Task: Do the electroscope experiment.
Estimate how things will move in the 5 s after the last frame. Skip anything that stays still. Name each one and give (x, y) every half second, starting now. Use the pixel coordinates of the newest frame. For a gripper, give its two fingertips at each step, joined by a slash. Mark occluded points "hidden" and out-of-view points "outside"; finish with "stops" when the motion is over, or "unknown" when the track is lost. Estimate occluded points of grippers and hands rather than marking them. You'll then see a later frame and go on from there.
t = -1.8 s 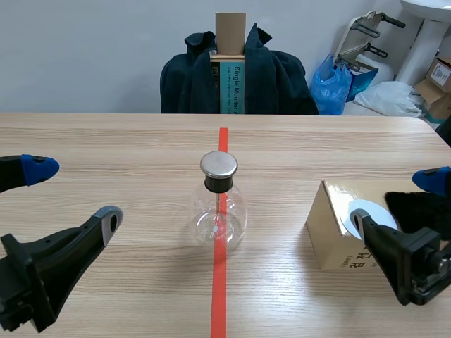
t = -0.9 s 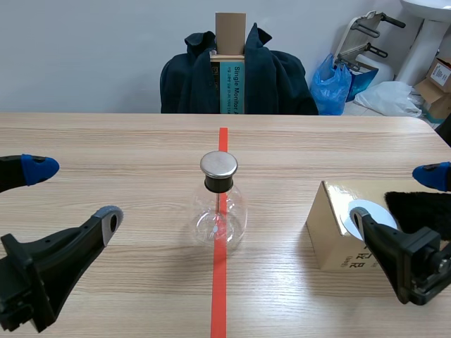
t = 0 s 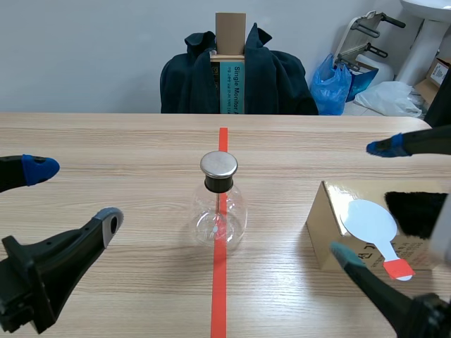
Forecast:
white round paddle with red-taped handle: (376, 234) (376, 234) (376, 234) (376, 234) (376, 234) (376, 227) (414, 186) hidden hidden hidden hidden
robot's left gripper: (60, 174)/(116, 216) (61, 176)/(117, 221) (61, 176)/(117, 221) (61, 176)/(117, 221) (71, 198)/(108, 233) (83, 210)/(83, 210) (74, 216)/(74, 216) (138, 223)/(138, 223) (179, 232)/(179, 232) stops
robot's right gripper: (344, 236)/(384, 149) (393, 337)/(408, 255) (420, 322)/(442, 262) (391, 278)/(417, 224) (389, 275)/(408, 227) (402, 252)/(402, 251) (422, 241)/(423, 240) outside outside outside outside

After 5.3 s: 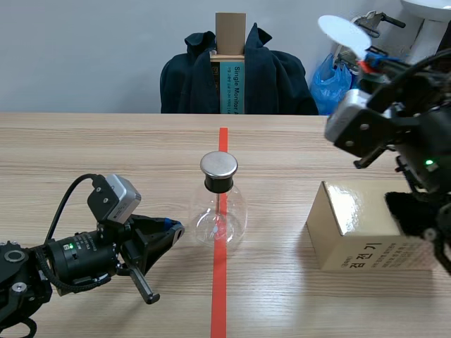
white round paddle with red-taped handle: (348, 39) (259, 101) (231, 151) (225, 157) (231, 159) (260, 149) (255, 150) (248, 152) (241, 155) (242, 154) (278, 136)
robot's right gripper: (374, 59)/(375, 57) (283, 118)/(284, 117) (259, 167)/(259, 166) (253, 177)/(253, 177) (253, 178)/(253, 177) (287, 162)/(287, 161) (295, 160)/(295, 159) (265, 170)/(265, 170) (258, 174)/(258, 173) (265, 170)/(265, 170) (297, 155)/(297, 155)

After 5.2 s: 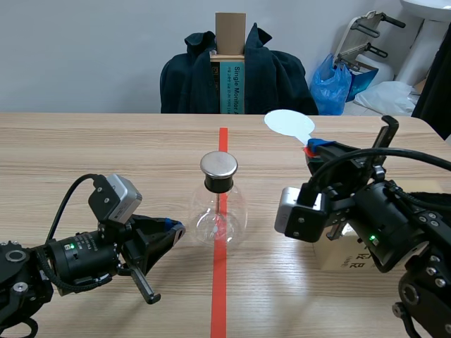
white round paddle with red-taped handle: (292, 130) (345, 45) hidden hidden hidden hidden hidden (432, 230) (428, 231) (424, 230) (424, 228)
robot's left gripper: (183, 231)/(183, 231) (183, 231)/(183, 231) (183, 231)/(183, 231) (182, 232)/(182, 232) (167, 218)/(181, 236) (110, 167)/(142, 233) (89, 189)/(124, 268) (84, 179)/(120, 255) stops
robot's right gripper: (313, 145)/(313, 144) (352, 91)/(352, 90) outside outside outside outside outside outside (446, 265)/(447, 264) outside outside

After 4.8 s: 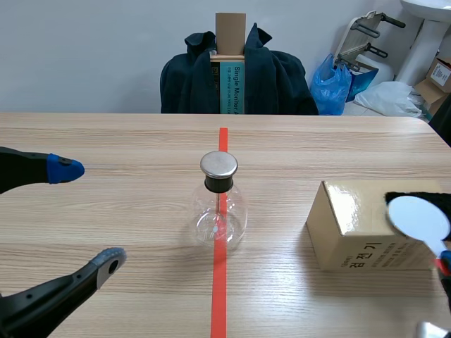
white round paddle with red-taped handle: (424, 228) (426, 227) (428, 225) (439, 223) (446, 221) (435, 221) (426, 221) hidden hidden hidden (309, 53)
robot's left gripper: (83, 178)/(120, 253) (83, 179)/(120, 253) (83, 179)/(120, 253) (83, 179)/(120, 253) (83, 179)/(120, 253) (83, 179)/(120, 253) (93, 219)/(101, 236) (74, 222)/(74, 222) (76, 218)/(76, 218) (96, 223)/(96, 223) (145, 242)/(145, 242)
robot's right gripper: outside outside outside outside outside (446, 251)/(447, 251) (450, 250)/outside outside outside outside (366, 2)/(366, 1)

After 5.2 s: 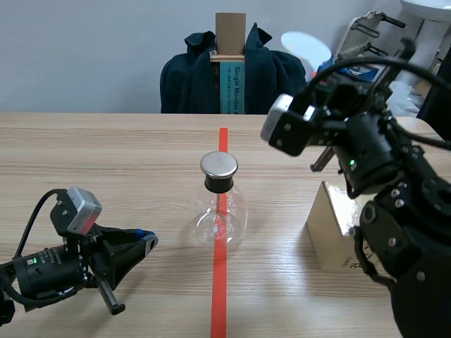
white round paddle with red-taped handle: (309, 53) (280, 103) (256, 137) (241, 147) (225, 158) (246, 152) (268, 146) (238, 163) (227, 169) (259, 157) (278, 148)
robot's left gripper: (155, 241)/(155, 241) (162, 234)/(162, 234) stops
robot's right gripper: (324, 65)/(325, 64) (289, 142)/(290, 141) (273, 155)/(273, 154) (250, 169)/(250, 168) (245, 177)/(245, 176) (264, 167)/(264, 166) (289, 162)/(290, 161) (258, 185)/(258, 184) (251, 187)/(251, 186) (275, 176)/(275, 175) (305, 162)/(305, 162)

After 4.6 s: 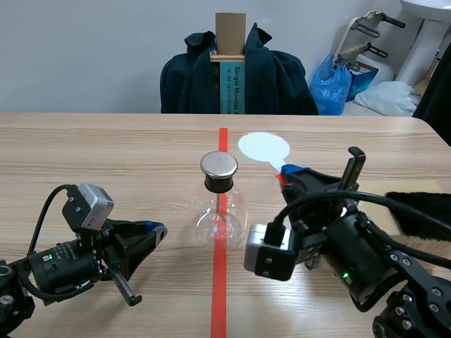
white round paddle with red-taped handle: (267, 154) (280, 146) (245, 158) (231, 162) (231, 162) (231, 162) (231, 162) (231, 162) (251, 156) (271, 151) (291, 145)
robot's right gripper: (286, 170)/(286, 170) (297, 164)/(297, 163) (256, 179)/(257, 179) (255, 180)/(255, 179) (255, 180)/(255, 179) (255, 180)/(255, 179) (255, 180)/(255, 179) (255, 180)/(255, 179) (255, 180)/(255, 179) (269, 173)/(269, 173) (307, 162)/(307, 161)

